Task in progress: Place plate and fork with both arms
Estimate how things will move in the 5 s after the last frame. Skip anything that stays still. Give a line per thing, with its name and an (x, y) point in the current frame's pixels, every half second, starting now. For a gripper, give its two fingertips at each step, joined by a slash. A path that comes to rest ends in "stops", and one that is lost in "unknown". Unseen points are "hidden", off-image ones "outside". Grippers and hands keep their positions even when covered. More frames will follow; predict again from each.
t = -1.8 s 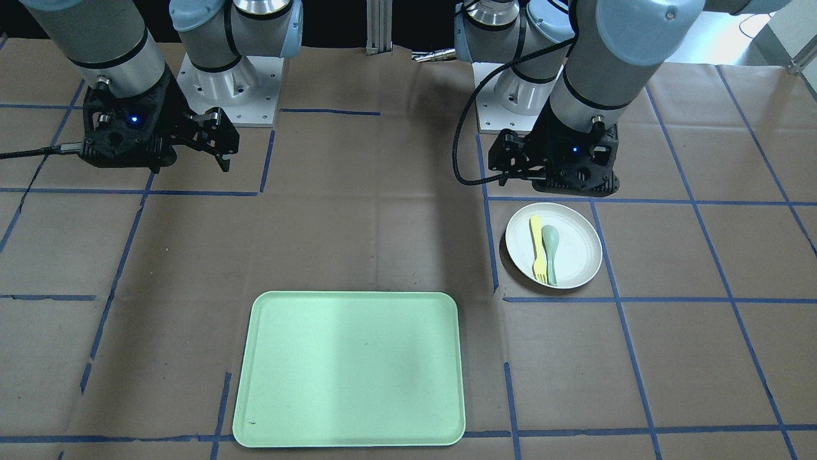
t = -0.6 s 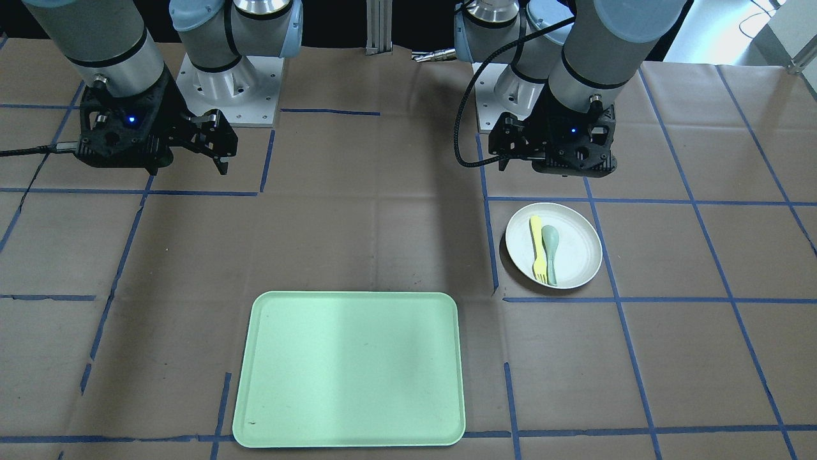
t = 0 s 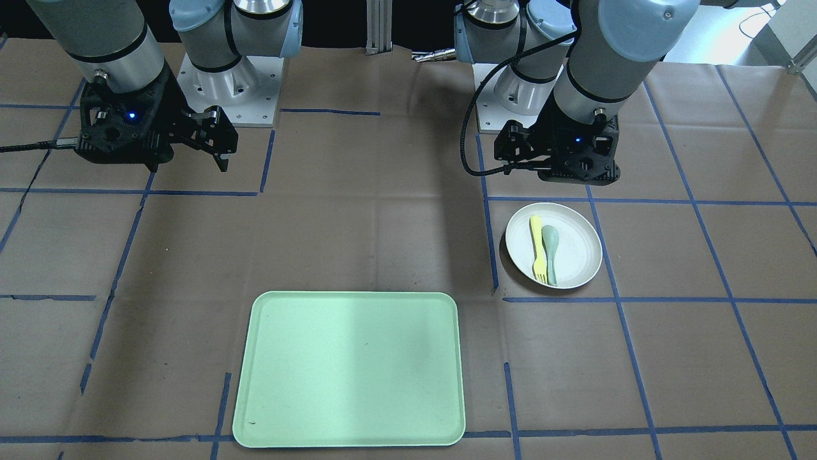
white round plate: (553, 245) (553, 245) (553, 245) (553, 245) (553, 245) (553, 245) (552, 248) (551, 252) (549, 258) (486, 292) (425, 324)
yellow plastic fork: (537, 249) (537, 249) (537, 249) (537, 249) (537, 249) (537, 249) (537, 252) (537, 258) (536, 265) (473, 299) (411, 332)
grey-green plastic spoon: (550, 252) (550, 252) (550, 252) (550, 252) (550, 252) (550, 252) (550, 254) (549, 259) (547, 265) (486, 300) (426, 333)
robot's left gripper: (564, 176)/(509, 171) (610, 191)/(557, 185) (630, 223)/(585, 218) (629, 237)/(591, 233) (624, 250)/(589, 246) (614, 253)/(584, 249) (600, 252)/(588, 251) (594, 253)/(592, 253) (586, 265)/(584, 264) (546, 291)/(544, 290) (480, 322)/(478, 322)

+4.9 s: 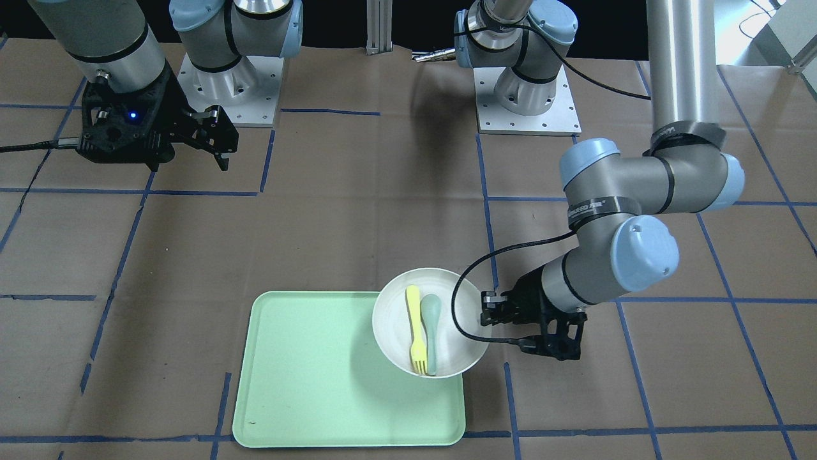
white round plate: (430, 322) (375, 343) (365, 349) (361, 354) (358, 358) (361, 360) stops
yellow plastic fork: (416, 330) (361, 349) (351, 355) (346, 358) (343, 362) (347, 364) stops
grey-green plastic spoon: (431, 331) (375, 352) (365, 358) (360, 362) (357, 366) (361, 368) stops
robot's left gripper: (487, 319)/(485, 319) (428, 343)/(426, 343) (419, 367)/(417, 366) (409, 371)/(407, 370) (413, 365)/(411, 365) (420, 370)/(417, 369) (442, 376)/(406, 363) (495, 310)/(441, 292) (537, 206)/(475, 187) (544, 177)/(487, 162) (549, 168)/(496, 162)
robot's right gripper: (225, 167)/(161, 167) (224, 167)/(161, 167) (225, 167)/(161, 167) (225, 167)/(161, 167) (224, 167)/(161, 167) (224, 167)/(160, 167) (224, 167)/(160, 167) (224, 167)/(160, 167) (224, 168)/(160, 168) (223, 170)/(158, 170) (225, 187)/(161, 185)

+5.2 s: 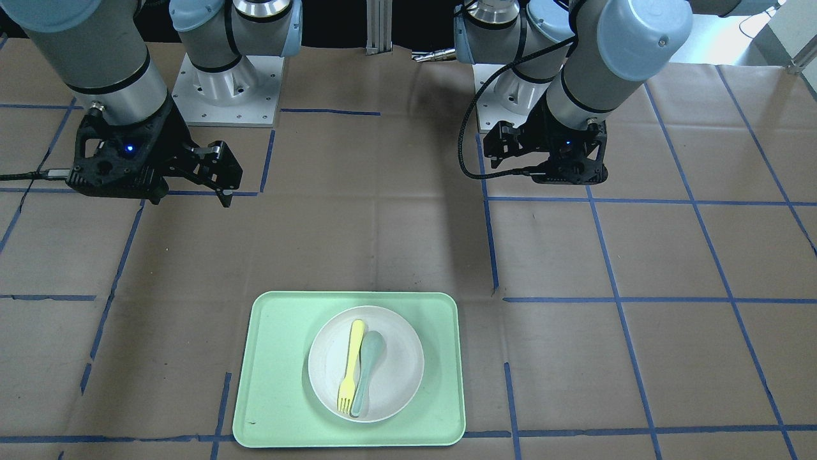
robot's left gripper: (547, 166)/(495, 164) (550, 162)/(498, 161) (564, 169)/(511, 170) (578, 175)/(526, 178) (580, 177)/(527, 180) (583, 171)/(529, 175) stops
robot's right gripper: (227, 202)/(163, 199) (250, 235)/(183, 232) (320, 300)/(254, 296) (365, 345)/(306, 341) (366, 359)/(328, 356) (361, 367)/(332, 364) (361, 371)/(332, 368) (362, 368)/(333, 366) stops

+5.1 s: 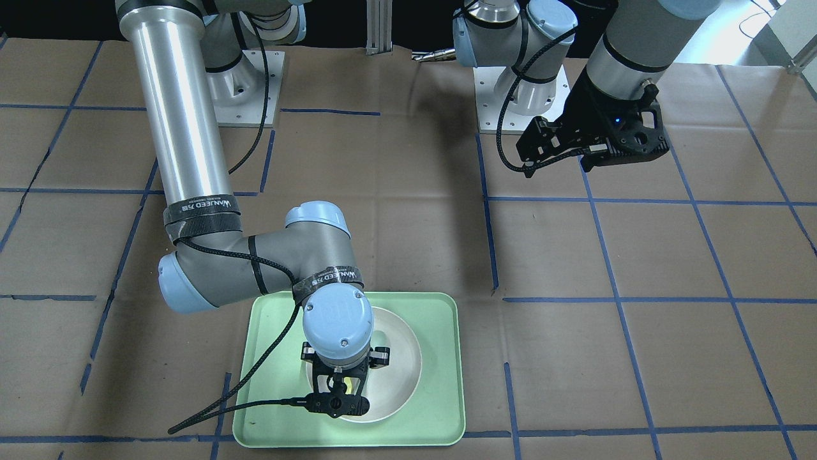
yellow plastic fork: (351, 367) (350, 365) (347, 364) (308, 356) (286, 358) (271, 364) (259, 369) stops
robot's right gripper: (359, 364)/(337, 362) (353, 365)/(345, 364) (353, 357)/(344, 356) (324, 353)/(315, 352) (279, 358)/(270, 358) (275, 366)/(266, 365) (286, 365)/(237, 363) (250, 315)/(191, 316) (200, 218)/(133, 219) (217, 179)/(150, 176) (224, 183)/(159, 179)

